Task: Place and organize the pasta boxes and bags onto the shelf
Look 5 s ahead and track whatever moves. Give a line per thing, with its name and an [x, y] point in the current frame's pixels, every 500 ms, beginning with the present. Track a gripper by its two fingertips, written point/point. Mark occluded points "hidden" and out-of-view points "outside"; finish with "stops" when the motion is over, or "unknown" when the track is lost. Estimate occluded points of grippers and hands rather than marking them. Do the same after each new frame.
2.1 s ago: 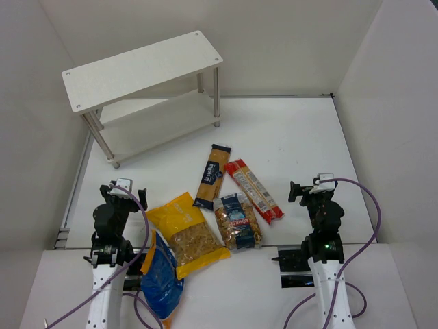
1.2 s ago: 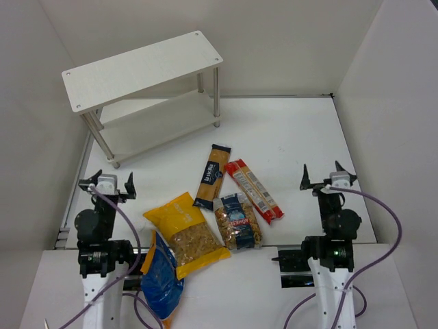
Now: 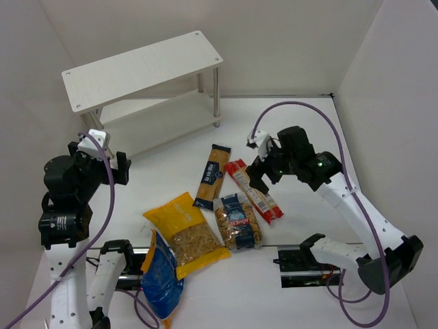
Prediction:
blue and orange pasta bag: [162, 279] [163, 279] [164, 279] [164, 279] [164, 279] [164, 280] [164, 280] [164, 280] [169, 229] [180, 186] [194, 173]
yellow pasta bag: [186, 234] [186, 234] [186, 234] [186, 234] [186, 234] [186, 234] [186, 235] [187, 235] [191, 223] [193, 215] [191, 215]
navy-label spaghetti pack: [212, 177] [212, 177] [212, 177] [212, 177] [212, 177] [212, 177] [212, 177] [212, 177] [216, 172] [219, 168] [221, 167]
robot's left gripper: [100, 153]/[129, 160] [50, 179]/[80, 166] [35, 187]/[64, 169] [34, 187]/[63, 170] [34, 187]/[64, 169] [34, 186]/[64, 169] [34, 187]/[64, 169] [34, 187]/[63, 169] [36, 186]/[66, 169] [55, 175]/[86, 166] [89, 166]/[117, 172]
robot's right gripper: [250, 185]/[262, 164] [209, 223]/[205, 196] [173, 240]/[164, 212] [173, 261]/[155, 236] [168, 269]/[151, 247] [163, 275]/[146, 256] [162, 283]/[147, 268] [153, 274]/[153, 274] [170, 205]/[170, 205] [197, 164]/[197, 164] [215, 159]/[215, 159]

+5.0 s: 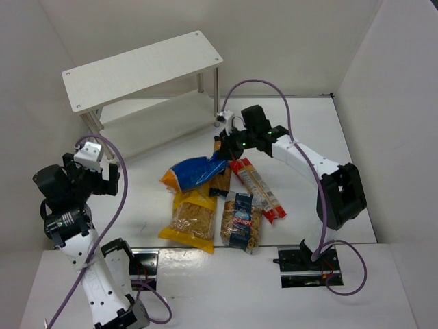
blue and orange pasta bag: [195, 173] [202, 167] [204, 168] [204, 170] [205, 172] [206, 173] [207, 174] [212, 175] [203, 170] [190, 163] [177, 156]
robot's left gripper: [91, 165]/[119, 173] [129, 159]/[147, 173] [152, 145]/[169, 159] [170, 154]/[180, 171] [177, 153]/[184, 170] [185, 163]/[187, 180] [190, 166]/[190, 180] [197, 171]/[197, 175] [189, 163]/[190, 167] [182, 160]/[184, 163] [168, 146]/[170, 148]
robot's right gripper: [217, 157]/[217, 157] [222, 156]/[222, 156] [223, 162]/[223, 162] [222, 168]/[222, 168] [221, 173]/[221, 173] [221, 176]/[221, 176] [222, 179]/[222, 179] [223, 183]/[224, 175] [233, 169]/[242, 154] [240, 166]/[251, 149] [240, 169]/[252, 153]

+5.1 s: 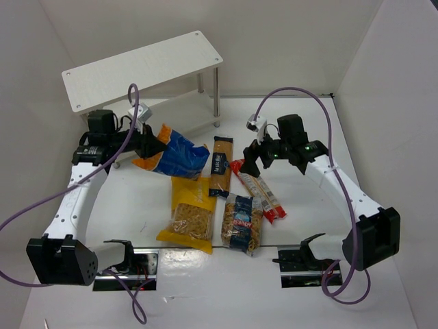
blue and orange pasta bag: [174, 155] [173, 156] [157, 135] [151, 125] [142, 109] [123, 95] [100, 75] [86, 63] [84, 63] [88, 69] [97, 76]
robot's left gripper: [166, 144]/[168, 146] [164, 145]/[166, 147] [152, 120]/[155, 121] [149, 115]/[151, 117] [134, 85]/[136, 87] [114, 67]/[117, 68] [85, 39]/[89, 40] [68, 28]/[72, 29] [58, 21]/[62, 21] [58, 27]/[62, 27] [70, 50]/[74, 50]
robot's right gripper: [240, 169]/[252, 153] [240, 170]/[251, 154] [240, 170]/[251, 154] [240, 172]/[251, 156] [240, 172]/[251, 156] [239, 174]/[251, 159] [239, 175]/[250, 159] [239, 176]/[249, 160] stops

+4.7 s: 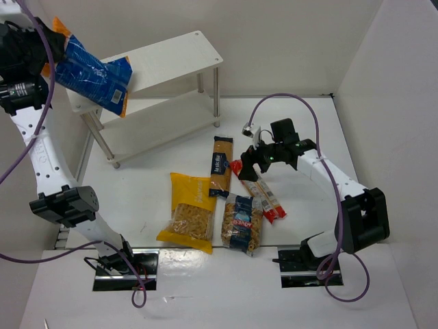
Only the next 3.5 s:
blue and orange pasta bag: [90, 73] [101, 78] [101, 76] [99, 75] stops
robot's left gripper: [59, 35]/[63, 34] [75, 56]/[79, 56] [72, 55]/[76, 54] [55, 54]/[83, 52] [48, 46]/[81, 47] [97, 114]/[124, 124] [137, 159]/[154, 172] [141, 165]/[157, 177]
robot's right gripper: [239, 177]/[249, 163] [239, 177]/[249, 163] [239, 177]/[249, 164] [240, 177]/[249, 164] [242, 176]/[253, 162] [249, 168]/[262, 152] [273, 159]/[295, 150] [276, 161]/[299, 153]

